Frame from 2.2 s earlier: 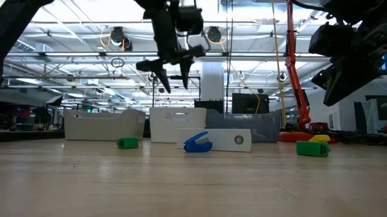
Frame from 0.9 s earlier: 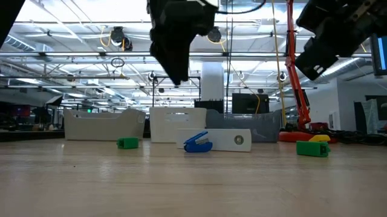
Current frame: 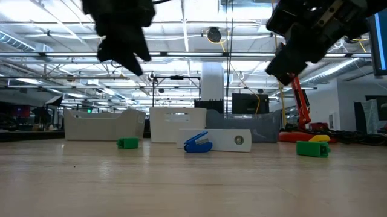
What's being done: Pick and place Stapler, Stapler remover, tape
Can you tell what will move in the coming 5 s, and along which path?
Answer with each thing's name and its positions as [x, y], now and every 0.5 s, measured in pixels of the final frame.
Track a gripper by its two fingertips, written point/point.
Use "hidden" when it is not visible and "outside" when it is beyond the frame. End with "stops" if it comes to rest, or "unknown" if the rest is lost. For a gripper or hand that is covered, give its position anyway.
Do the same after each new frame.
robot's left gripper: [142, 74]/[149, 62] [117, 76]/[123, 62] [115, 79]/[121, 65] [115, 79]/[120, 67] [119, 81]/[125, 69] stops
robot's right gripper: [268, 72]/[268, 72] [257, 100]/[257, 100] [249, 117]/[246, 121] [252, 122]/[249, 125] [249, 121]/[246, 125] [246, 118]/[242, 123] [243, 131]/[239, 135] [245, 135]/[241, 138] [243, 135]/[242, 136] [246, 139]/[245, 139] [241, 107]/[238, 109]

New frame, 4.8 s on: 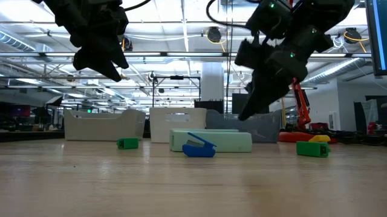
large mint green stapler: [210, 141] [210, 141] [209, 141] [206, 141] [204, 141] [202, 140] [202, 140] [202, 140] [204, 141] [202, 140] [198, 128]
robot's left gripper: [121, 80]/[127, 69] [123, 79]/[130, 67] [127, 77]/[134, 65] [127, 77]/[134, 65] [127, 77]/[134, 65] [127, 77]/[134, 66] [128, 77]/[134, 66] [128, 77]/[135, 66] [128, 77]/[136, 66] stops
robot's right gripper: [242, 120]/[241, 121] [246, 109]/[238, 113] [249, 121]/[241, 124] [251, 143]/[243, 145] [240, 134]/[236, 137] [241, 136]/[239, 139] [235, 118]/[233, 119] [224, 124]/[222, 124] [226, 140]/[222, 139] stops

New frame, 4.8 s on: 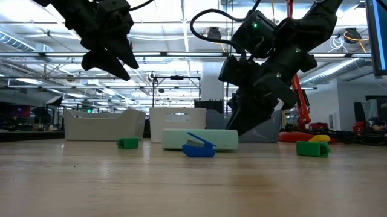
large mint green stapler: [200, 139] [194, 112] [188, 84] [183, 57] [178, 84] [180, 104] [181, 108] [183, 112] stops
robot's left gripper: [130, 79]/[137, 69] [128, 80]/[136, 70] [130, 79]/[137, 71] [127, 83]/[130, 77] [115, 75]/[113, 65] stops
robot's right gripper: [224, 140]/[224, 140] [219, 105]/[219, 106] [212, 68]/[213, 70] [195, 59]/[196, 60] [186, 85]/[188, 86] [191, 102]/[193, 102] [195, 106]/[197, 106] [197, 108]/[199, 109] stops

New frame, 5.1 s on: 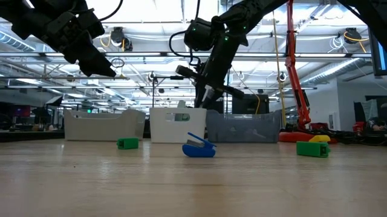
robot's right gripper: [197, 111]/[199, 112] [196, 111]/[199, 112] [190, 108]/[195, 110] [189, 108]/[193, 110] [187, 107]/[196, 111] [189, 108]/[198, 112] [188, 107]/[197, 111] [208, 80]/[213, 86] [298, 76]/[295, 78] [328, 104]/[335, 108] [310, 120]/[322, 126]

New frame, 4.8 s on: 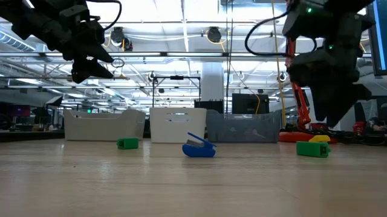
small yellow stapler: [319, 142] [318, 142] [316, 142] [302, 138] [284, 133] [244, 96] [209, 69] [191, 77] [181, 93] [181, 103] [184, 105]
robot's left gripper: [113, 76]/[113, 62] [114, 80]/[117, 68] [114, 81]/[118, 70] [114, 81]/[118, 70] [114, 81]/[118, 70] [114, 81]/[118, 70] [114, 81]/[118, 71] [114, 82]/[118, 71] stops
robot's right gripper: [320, 121]/[331, 126] [315, 132]/[327, 137] [316, 147]/[327, 150] [316, 148]/[323, 149] [286, 137]/[291, 140] [222, 88]/[226, 94] [205, 62]/[207, 67] [188, 70]/[191, 74] [181, 100]/[184, 102] [182, 106]/[184, 108] [185, 109]/[187, 110]

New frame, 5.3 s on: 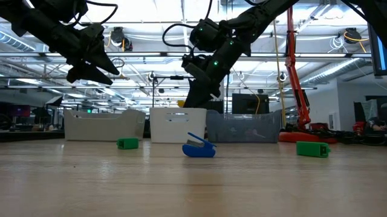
small yellow stapler: [184, 105] [184, 116] hidden hidden hidden hidden hidden hidden hidden hidden hidden
small green stapler: [128, 143] [128, 143] [128, 143] [128, 143] [128, 143] [128, 143] [128, 143] [128, 143] [128, 143] [127, 143] [119, 143]
robot's left gripper: [113, 83]/[119, 74] [113, 83]/[119, 74] [113, 83]/[119, 74] [113, 83]/[119, 74] [114, 81]/[120, 69] [131, 63]/[135, 46] [117, 91]/[128, 84] [110, 124]/[127, 121] [117, 137]/[135, 135] [117, 148]/[135, 147] [121, 147]/[127, 147]
robot's right gripper: [185, 109]/[187, 110] [186, 117]/[188, 117] [184, 118]/[186, 119] [176, 98]/[180, 100] [213, 61]/[214, 63] [255, 73]/[256, 77] [268, 68]/[268, 72] [269, 69]/[269, 73] stops

